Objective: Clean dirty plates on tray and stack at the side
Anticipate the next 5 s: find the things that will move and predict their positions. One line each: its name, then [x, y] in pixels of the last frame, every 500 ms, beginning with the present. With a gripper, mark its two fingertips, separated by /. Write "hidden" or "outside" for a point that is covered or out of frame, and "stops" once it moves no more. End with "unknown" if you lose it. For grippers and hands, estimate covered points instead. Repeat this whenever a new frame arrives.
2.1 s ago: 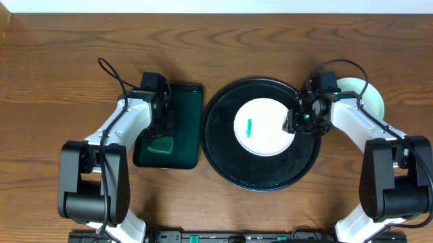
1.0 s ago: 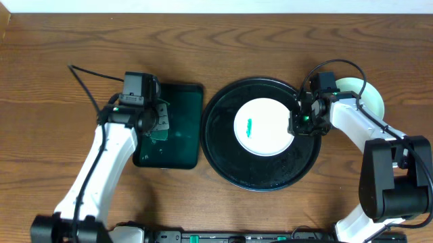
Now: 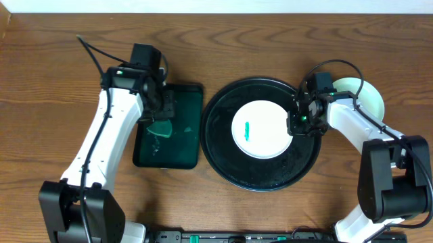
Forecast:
white plate: [262, 130] [262, 130] [261, 130] [258, 129] [257, 127] [256, 124] [255, 126] [252, 128] stops
green sponge: [161, 118] [167, 116] [170, 114] [170, 114] [170, 112] [171, 112] [169, 110] [165, 111] [169, 115] [205, 113] [220, 117]
robot's left gripper: [163, 112]/[165, 112] [171, 109]/[173, 109] [172, 108]/[174, 108] [172, 108]/[174, 108] [172, 107]/[174, 107] [173, 105]/[174, 104] [171, 104]/[173, 104] [164, 103]/[166, 103] [162, 105]/[164, 105] [213, 105]/[215, 105] [238, 117]/[240, 117]
robot's right gripper: [288, 131]/[291, 132] [284, 127]/[292, 128] [288, 126]/[288, 126] [285, 128]/[285, 128] [284, 122]/[285, 123] [286, 129]/[286, 129] [285, 126]/[285, 126] [279, 128]/[279, 128] stops

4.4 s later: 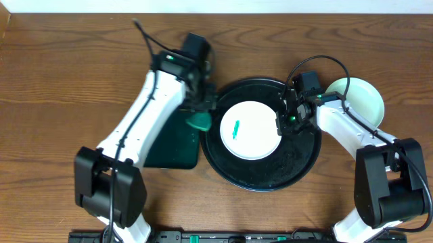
green sponge: [202, 112] [217, 117] [231, 121] [237, 124] [237, 126] [237, 128] [237, 128] [237, 128] [239, 128] [244, 126] [243, 118]
robot's left gripper: [200, 105]/[202, 105] [236, 117]/[238, 117] [237, 118]/[239, 118] [237, 117]/[239, 117] [235, 124]/[237, 124] [236, 125]/[237, 125] [238, 126]/[239, 126] [238, 126]/[240, 126] [239, 126]/[240, 126] [250, 130]/[252, 129] [244, 113]/[246, 113]

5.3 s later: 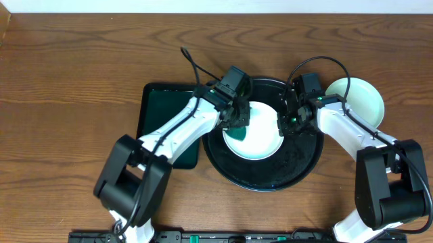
white plate: [253, 130] [253, 130] [253, 130] [240, 135] stops
green sponge: [239, 123] [237, 128] [241, 130] [246, 129] [229, 123] [227, 122] [227, 123] [228, 124] [228, 124] [227, 126] [225, 127]
robot's left gripper: [240, 118]/[242, 118] [239, 126]/[241, 126] [245, 128]/[247, 128] [247, 126]/[248, 126] [230, 119]/[231, 118] [227, 118]/[229, 118] [228, 119]/[230, 119] [229, 119]/[230, 119] [229, 119]/[230, 119] [227, 118]/[229, 118] [225, 124]/[226, 124]
robot's right gripper: [282, 128]/[282, 128] [281, 128]/[281, 128] [280, 127]/[280, 127] [269, 130]/[269, 130] [268, 129]/[268, 129] [268, 129]/[272, 129] [268, 128]/[271, 127] [268, 127]/[269, 127] stops

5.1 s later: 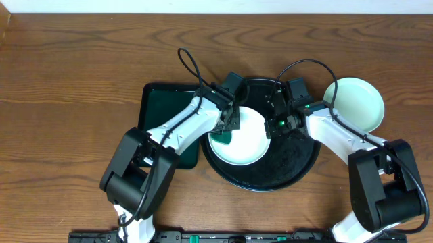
green sponge: [225, 128] [241, 135] [246, 131] [237, 125] [206, 125] [175, 124] [166, 129] stops
robot's left gripper: [226, 125]/[228, 124] [246, 131]/[248, 131] [246, 124]/[247, 124] [243, 120]/[245, 120] [201, 109]/[203, 109] [170, 115]/[171, 114] [163, 127]/[169, 126] [149, 114]/[165, 110] [104, 109]/[127, 96] stops

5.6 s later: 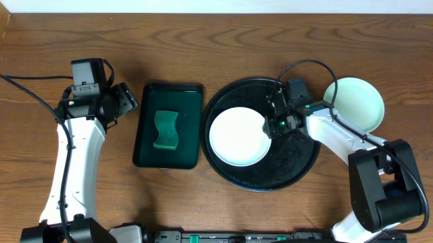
white plate: [240, 136] [240, 136] [241, 136] [241, 136] [245, 129] [250, 122] [242, 114] [217, 106] [197, 102] [186, 105] [190, 103]
robot's right gripper: [264, 129]/[272, 128] [267, 129]/[269, 129] [267, 129]/[268, 128] [268, 130]/[268, 130] [276, 125]/[276, 125] [283, 118]/[283, 118] [281, 114]/[281, 114] [254, 100]/[254, 100] [222, 104]/[222, 104] [216, 104]/[216, 104] [221, 104]/[221, 104]

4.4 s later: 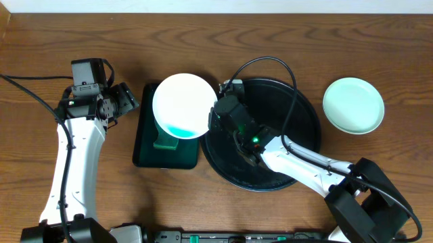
white plate: [185, 106] [186, 102] [204, 105] [224, 108] [220, 105] [201, 100] [185, 93] [179, 77] [181, 65] [179, 65] [176, 68]
robot's right gripper: [216, 104]/[216, 104] [217, 106]/[217, 106] [233, 113]/[233, 113] [259, 122]/[259, 122] [252, 98]/[252, 98] [228, 92]/[228, 92] [212, 87]/[212, 87] [202, 70]/[202, 70] [199, 56]/[199, 56] [190, 62]/[190, 62] [188, 61]/[188, 61]

